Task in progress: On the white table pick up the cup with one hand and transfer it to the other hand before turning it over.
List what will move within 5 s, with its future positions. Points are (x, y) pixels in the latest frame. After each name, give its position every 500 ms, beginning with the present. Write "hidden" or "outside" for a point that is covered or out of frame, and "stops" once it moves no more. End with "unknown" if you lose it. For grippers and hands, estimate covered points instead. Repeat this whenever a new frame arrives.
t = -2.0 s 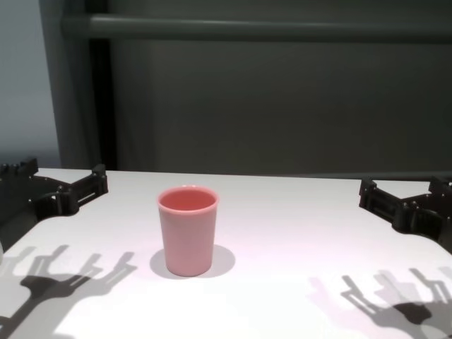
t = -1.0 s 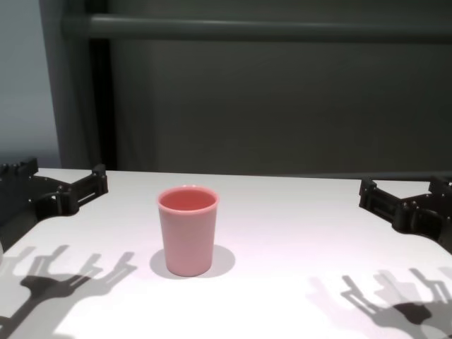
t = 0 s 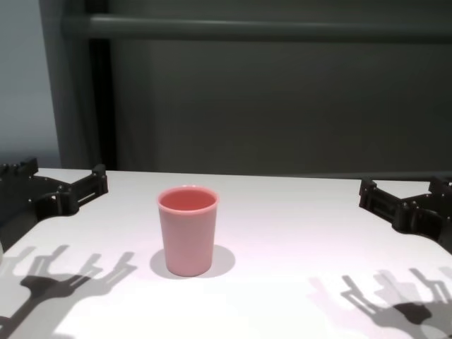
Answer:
robot's left gripper: (67, 169) (67, 169) (67, 169) (67, 170) (70, 167) (60, 138) (48, 108) (79, 107) (115, 131) (141, 162) (154, 195)

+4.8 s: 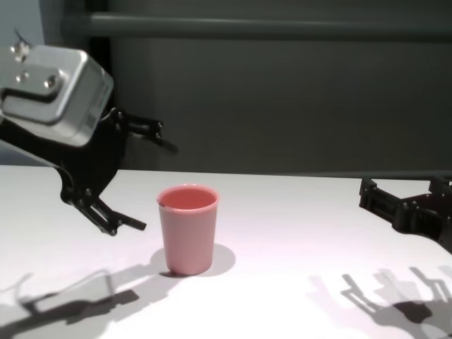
pink cup: (188, 230) (188, 230) (188, 230) (188, 230) (188, 230) (188, 230) (190, 226) (193, 213) (208, 169) (225, 85) (242, 25)
robot's left gripper: (152, 188) (161, 201) (168, 206) (172, 221) (172, 236) (174, 235) (174, 234) (171, 232) (189, 189) (209, 99) (226, 33)

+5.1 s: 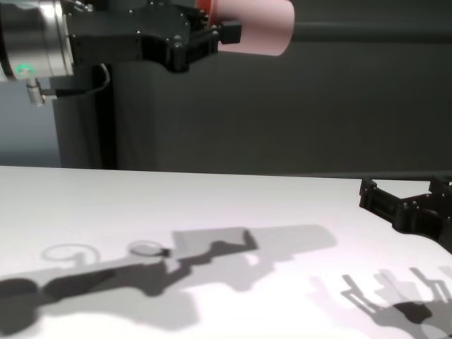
pink cup: (244, 20) (253, 6) (267, 0) (291, 1) (308, 9) (311, 12) (311, 9) stops
robot's left gripper: (227, 29) (235, 1) outside outside (299, 17) (298, 14) (296, 12) stops
robot's right gripper: (405, 189) (405, 189) (405, 189) (405, 189) (405, 189) (405, 189) (403, 189) (378, 165) (397, 115) (423, 51) (429, 30)

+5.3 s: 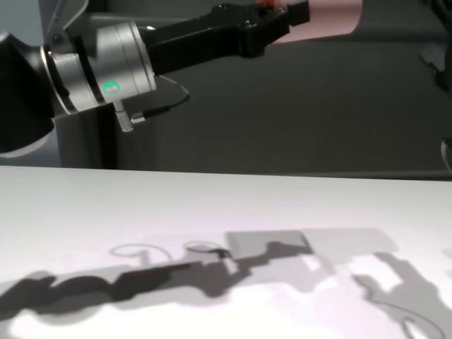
robot's right gripper: (433, 17) outside outside outside outside outside outside outside outside stops

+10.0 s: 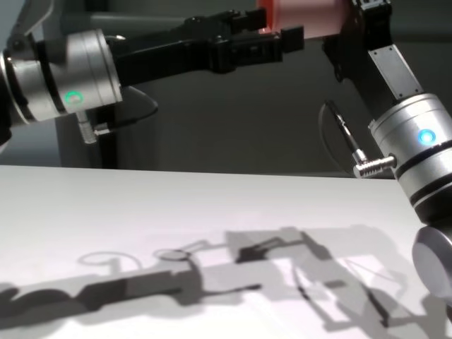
robot's left gripper: (273, 28) (227, 39) (162, 59) (117, 61) (105, 78) (99, 110) (92, 143) (96, 156) (99, 168) stops

